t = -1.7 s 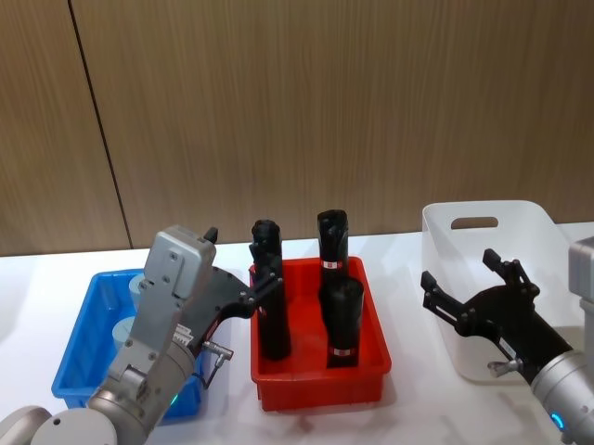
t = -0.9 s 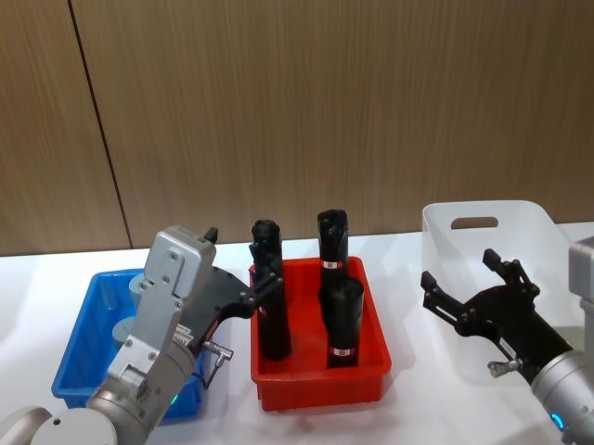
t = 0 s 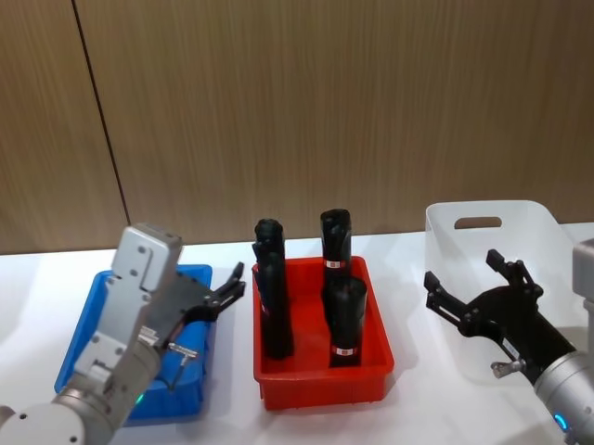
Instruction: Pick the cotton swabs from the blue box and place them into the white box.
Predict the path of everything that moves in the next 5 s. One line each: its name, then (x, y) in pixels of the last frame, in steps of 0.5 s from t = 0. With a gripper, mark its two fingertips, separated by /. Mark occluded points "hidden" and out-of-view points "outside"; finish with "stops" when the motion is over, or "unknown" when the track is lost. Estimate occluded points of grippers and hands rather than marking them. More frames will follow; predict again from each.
cotton swab jar with blue lid: hidden hidden hidden (136, 349) (136, 349) (136, 349) (136, 349) (136, 349) (137, 347) (135, 339) (134, 314)
robot's left gripper: (174, 247)/(234, 272) (123, 271)/(185, 286) (85, 305)/(146, 311) (71, 323)/(130, 326) (78, 329)/(134, 331) (88, 335)/(142, 336) (94, 340)/(146, 342) (105, 337)/(155, 340) (117, 336)/(156, 339) (118, 331)/(152, 335) (113, 301)/(149, 310)

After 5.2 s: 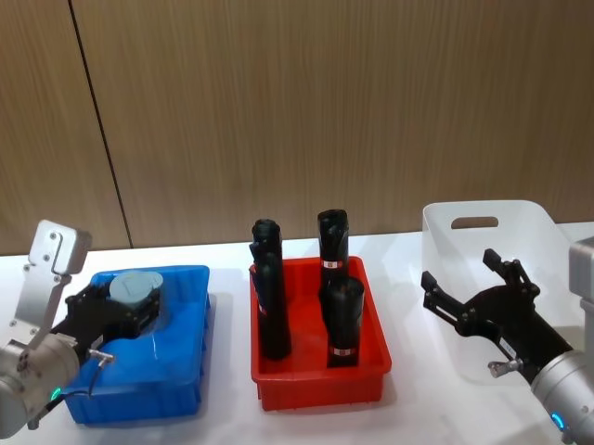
cotton swab jar with blue lid: (135, 300) (163, 284) (201, 281) (234, 291) (249, 301) stops
robot's left gripper: (117, 288)/(154, 299) (146, 265)/(180, 284) (186, 260)/(216, 285) (221, 266)/(246, 296) (237, 276)/(257, 310) (235, 276)/(254, 310) stops
robot's right gripper: (427, 274)/(486, 252) (427, 274)/(486, 252) (427, 274)/(486, 252) (427, 274)/(486, 252) (427, 274)/(486, 252) (427, 274)/(486, 252) (420, 275)/(478, 250) (399, 285)/(447, 251) (369, 299)/(408, 255) (337, 315)/(368, 262) (307, 330)/(336, 272)

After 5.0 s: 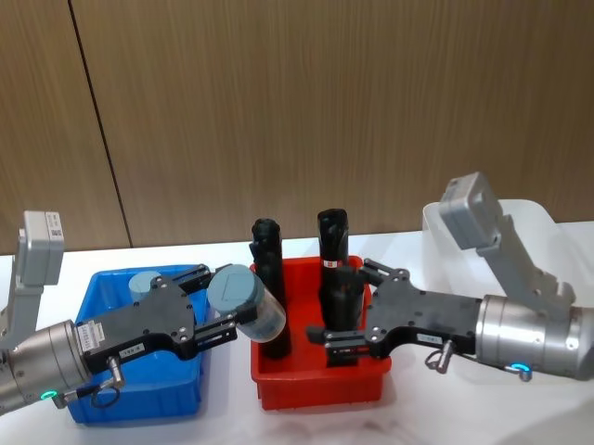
cotton swab jar with blue lid: (246, 302) (246, 302) (248, 302) (248, 302) (247, 302) (245, 302) (244, 301) (255, 294) (302, 263) (372, 218) (455, 181)
robot's right gripper: (307, 330)/(336, 272) (282, 333)/(310, 273) (260, 342)/(287, 280) (247, 343)/(274, 281) (238, 345)/(264, 281) (231, 340)/(257, 280) (232, 329)/(249, 288) (237, 323)/(255, 283) (282, 287)/(304, 252) (357, 236)/(382, 208) (439, 196)/(468, 176)

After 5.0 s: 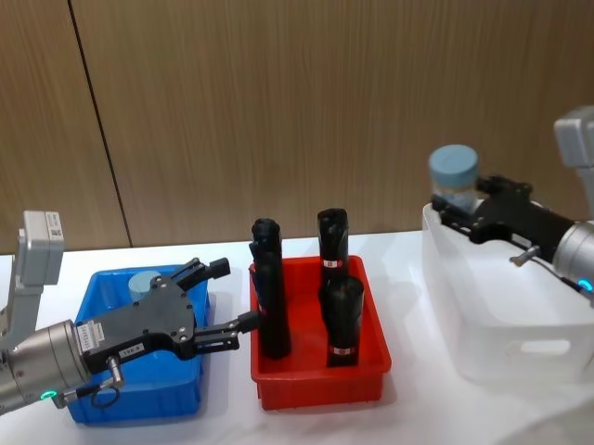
cotton swab jar with blue lid: (455, 181) (504, 193) (510, 221) (510, 274) (510, 328) (510, 328) hidden hidden hidden hidden hidden
robot's left gripper: (227, 269)/(255, 319) (227, 269)/(255, 319) (227, 269)/(255, 319) (227, 269)/(255, 319) (229, 267)/(259, 317) (236, 264)/(274, 308) (237, 259)/(282, 299) (233, 252)/(284, 288) (225, 244)/(281, 276) (215, 237)/(275, 265) (214, 237)/(275, 265)
robot's right gripper: (439, 196)/(468, 176) (487, 206)/(517, 192) (493, 232)/(522, 220) (486, 243)/(530, 224) (481, 245)/(525, 226) (458, 258)/(505, 236) (440, 267)/(490, 244) (428, 273)/(484, 250) stops

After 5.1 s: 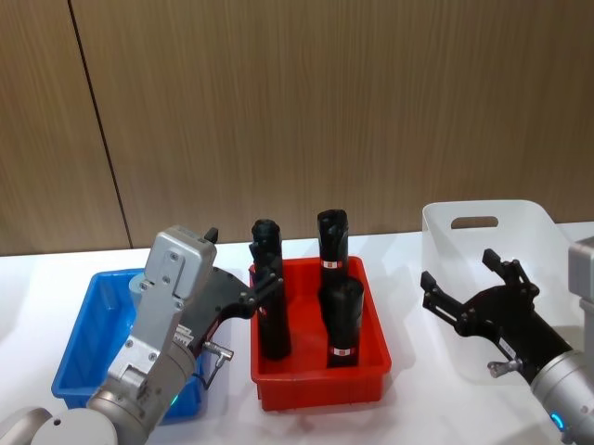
black bag roll with red label: (344, 324) (344, 324) (344, 324) (344, 324) (344, 324) (344, 324) (343, 324) (341, 324) (342, 316) (359, 284) (409, 235)
robot's right gripper: (426, 274)/(486, 252) (410, 287)/(467, 261) (379, 313)/(428, 279) (356, 321)/(401, 285) (345, 323)/(388, 289) (330, 326)/(371, 294) (319, 319)/(360, 288) (321, 306)/(346, 288) (322, 295)/(345, 279) (340, 258)/(365, 243) (397, 202)/(425, 188)

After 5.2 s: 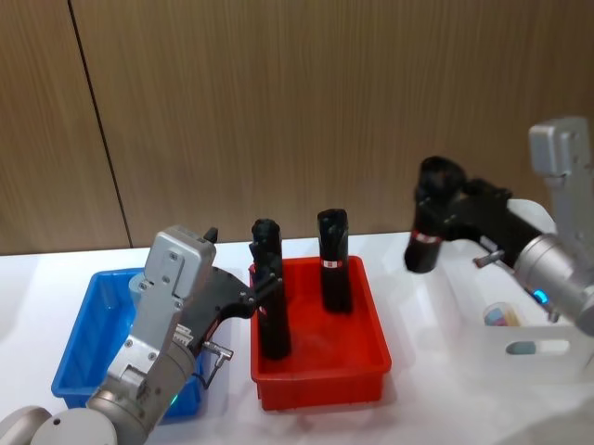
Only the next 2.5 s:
black bag roll with red label: (432, 214) (461, 220) (490, 225) (500, 240) (507, 279) (502, 284)
robot's right gripper: (425, 185)/(454, 171) (469, 179)/(498, 167) (482, 197)/(511, 187) (485, 203)/(518, 193) (478, 205)/(530, 189) (479, 203)/(531, 188)

